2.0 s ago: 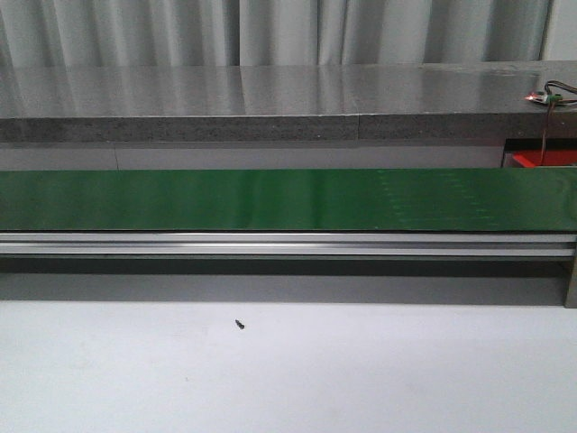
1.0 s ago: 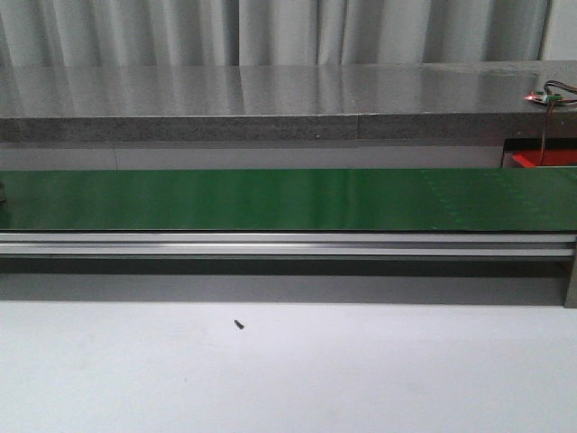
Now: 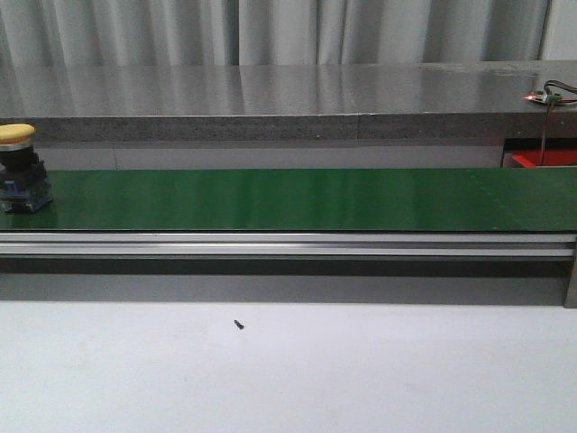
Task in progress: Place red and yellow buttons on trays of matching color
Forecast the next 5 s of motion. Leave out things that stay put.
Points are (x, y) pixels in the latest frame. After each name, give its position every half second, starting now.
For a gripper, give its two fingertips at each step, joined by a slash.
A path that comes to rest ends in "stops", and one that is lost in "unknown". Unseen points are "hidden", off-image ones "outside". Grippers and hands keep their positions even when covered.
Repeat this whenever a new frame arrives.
yellow push button: (22, 169) (46, 169) (73, 169) (97, 168) (121, 168) (145, 168) (168, 168) (198, 168) (228, 168) (257, 168) (284, 168)

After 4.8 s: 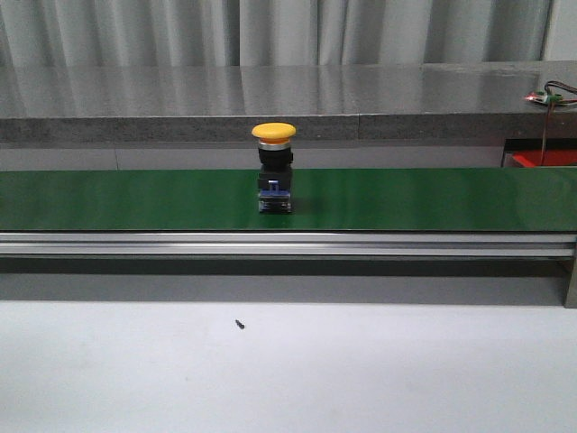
yellow push button: (275, 168) (298, 168) (323, 168) (351, 168) (378, 168) (405, 167) (433, 167) (461, 167) (489, 166) (505, 165) (551, 121)
red push button: hidden hidden (7, 178) (22, 171) (44, 170) (69, 170) (94, 170) (120, 170) (147, 170) (172, 170) (198, 170)
robot's right gripper: outside outside outside outside outside outside (560, 51)/outside (458, 73)/(536, 80) (459, 147)/(535, 146) (490, 171)/(532, 170) (521, 113)/(564, 112)

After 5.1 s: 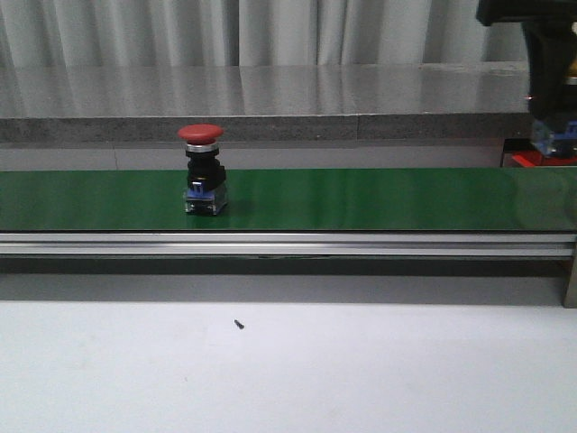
red push button: (204, 170) (229, 170) (255, 170) (280, 170) (305, 170) (332, 170) (360, 170) (388, 169) (415, 169) (444, 169) (472, 169)
robot's right gripper: (546, 111)/outside outside outside outside outside outside outside (518, 74)/outside (443, 103)/(519, 106) (424, 154)/(496, 157) (443, 185)/(507, 189)

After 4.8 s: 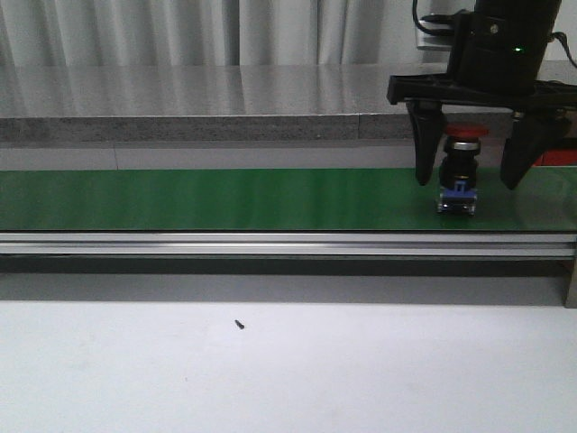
red push button: (462, 169) (486, 169) hidden hidden hidden hidden hidden hidden hidden hidden hidden
robot's right gripper: (437, 180)/(505, 184) (455, 184)/(493, 187) (573, 108)/outside outside outside outside outside outside outside outside outside

